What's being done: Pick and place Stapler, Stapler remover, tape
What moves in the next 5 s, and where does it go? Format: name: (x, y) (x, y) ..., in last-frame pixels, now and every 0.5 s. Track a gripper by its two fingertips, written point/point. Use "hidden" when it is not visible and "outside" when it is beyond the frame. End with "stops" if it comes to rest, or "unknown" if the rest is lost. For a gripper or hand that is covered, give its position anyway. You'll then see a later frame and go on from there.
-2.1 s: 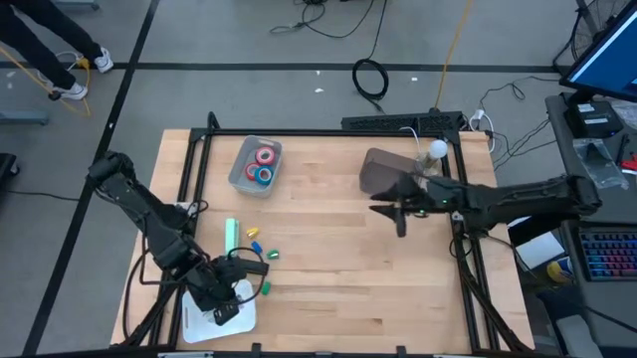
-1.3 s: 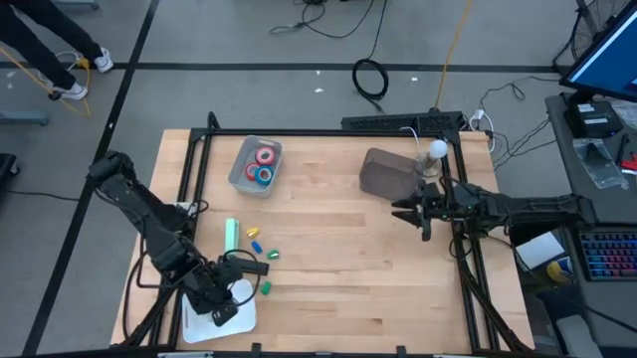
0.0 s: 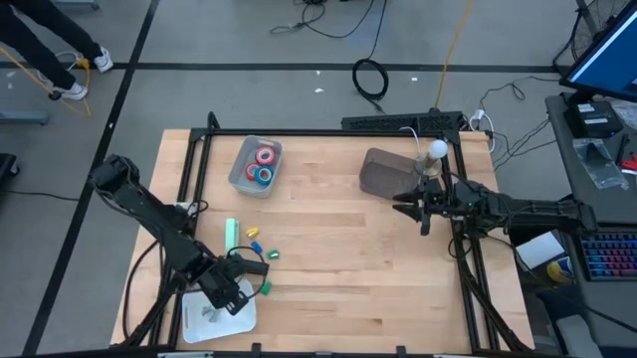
robot's left gripper: (237, 297)/(237, 297) (241, 302)/(242, 303) (239, 307)/(243, 311) (250, 300)/(252, 302) (251, 263)/(251, 263) (241, 232)/(242, 233) (244, 224)/(245, 225) (242, 233)/(244, 233) (225, 231)/(227, 231) (224, 228)/(229, 230) (223, 237)/(236, 238)

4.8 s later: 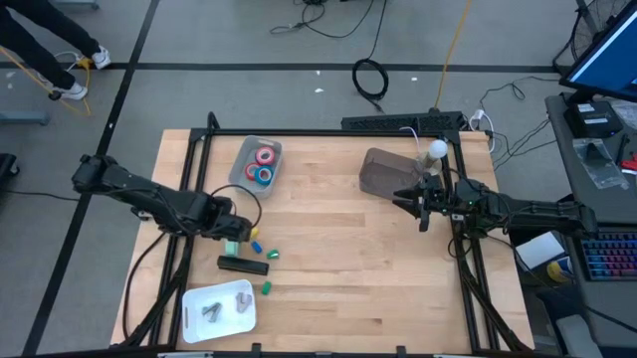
mint green stapler: (231, 237) (231, 237) (231, 237) (230, 236) (238, 221) (264, 222) (284, 221) (303, 218) (306, 213) stops
robot's left gripper: (221, 233)/(232, 234) (225, 240)/(238, 241) (225, 242)/(235, 243) (225, 238)/(232, 239) (234, 226)/(240, 227) (260, 224)/(265, 229) (277, 228)/(280, 235) (296, 218)/(298, 225) (299, 212)/(301, 220) stops
robot's right gripper: (393, 201)/(394, 194) (393, 201)/(394, 194) (393, 196)/(395, 190) (393, 195)/(395, 189) (395, 190)/(396, 184) (395, 186)/(395, 180) (373, 204)/(372, 197) (353, 208)/(353, 199) (338, 209)/(337, 192) (319, 212)/(317, 192) (312, 211)/(308, 192)

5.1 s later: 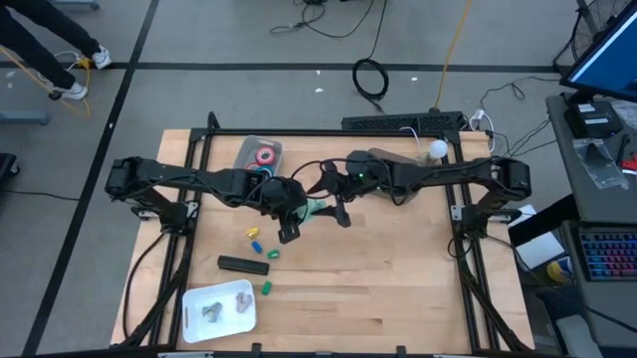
mint green stapler: (308, 212) (308, 212) (308, 212) (308, 212) (307, 211) (309, 204) (328, 175) (360, 156) (375, 162) (389, 168) (392, 174)
robot's left gripper: (300, 212)/(302, 219) (300, 212)/(302, 219) (300, 212)/(302, 219) (300, 212)/(302, 219) (299, 206)/(304, 221) (288, 208)/(294, 223) (275, 203)/(282, 217) (276, 199)/(283, 213) (277, 195)/(284, 206) (258, 180)/(264, 189) (255, 179)/(261, 188)
robot's right gripper: (311, 213)/(307, 195) (311, 214)/(307, 197) (311, 214)/(308, 202) (310, 212)/(308, 204) (311, 212)/(309, 204) (315, 206)/(314, 199) (330, 175)/(332, 168) (366, 155)/(370, 148) (393, 162)/(398, 156) (390, 167)/(395, 162) (391, 172)/(396, 167)

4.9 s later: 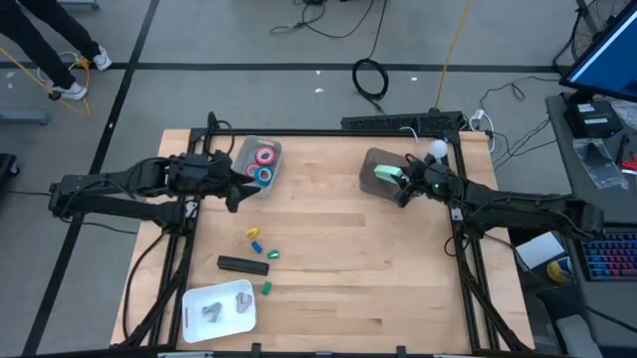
robot's left gripper: (255, 179)/(261, 188) (256, 179)/(261, 188) (256, 179)/(261, 188) (256, 179)/(262, 188) (256, 180)/(262, 189) (256, 181)/(262, 189) (257, 180)/(262, 188) (260, 179)/(265, 188) (266, 186)/(272, 195) stops
robot's right gripper: (392, 174)/(396, 169) (390, 170)/(394, 164) (387, 171)/(391, 165) (387, 172)/(392, 165) (387, 172)/(392, 165) (387, 173)/(392, 165) (383, 178)/(385, 173) (387, 185)/(387, 185) (387, 184)/(387, 184) (390, 186)/(390, 186) (393, 180)/(393, 180)

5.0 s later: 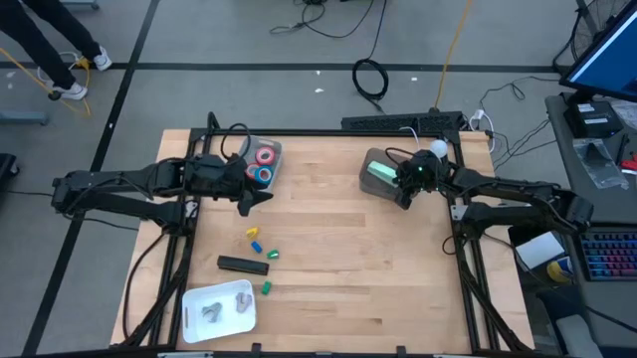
robot's left gripper: (268, 186)/(273, 195) (268, 190)/(273, 199) (269, 197)/(272, 208) (266, 218)/(268, 229) (267, 225)/(267, 236) (257, 245)/(263, 253) (230, 255)/(237, 267) (218, 252)/(220, 268) stops
robot's right gripper: (393, 181)/(393, 181) (388, 182)/(388, 182) (387, 191)/(387, 191) (399, 190)/(399, 190) stops

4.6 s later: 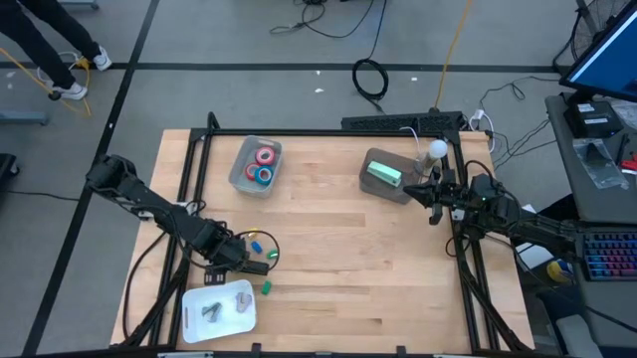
black stapler: (244, 266) (239, 261) (235, 257) (235, 247) (249, 233) (274, 225) (299, 217) (304, 213) (306, 213) (311, 212) (314, 212)
robot's left gripper: (217, 251)/(217, 267) (218, 254)/(218, 265) (215, 256)/(215, 265) (203, 244)/(204, 253) (218, 229)/(221, 238) (252, 221)/(254, 230) (272, 215)/(274, 224) (278, 210)/(279, 219) (278, 209)/(279, 218) (285, 210)/(286, 219) (288, 210)/(290, 219)
robot's right gripper: (403, 189)/(403, 189) (403, 189)/(403, 189) (403, 188)/(403, 188) (403, 189)/(403, 189) (386, 199)/(386, 199) (361, 209)/(361, 209) (346, 211)/(345, 205) (333, 215)/(331, 200) (322, 215)/(320, 199) (318, 218)/(316, 202) (319, 220)/(317, 204)

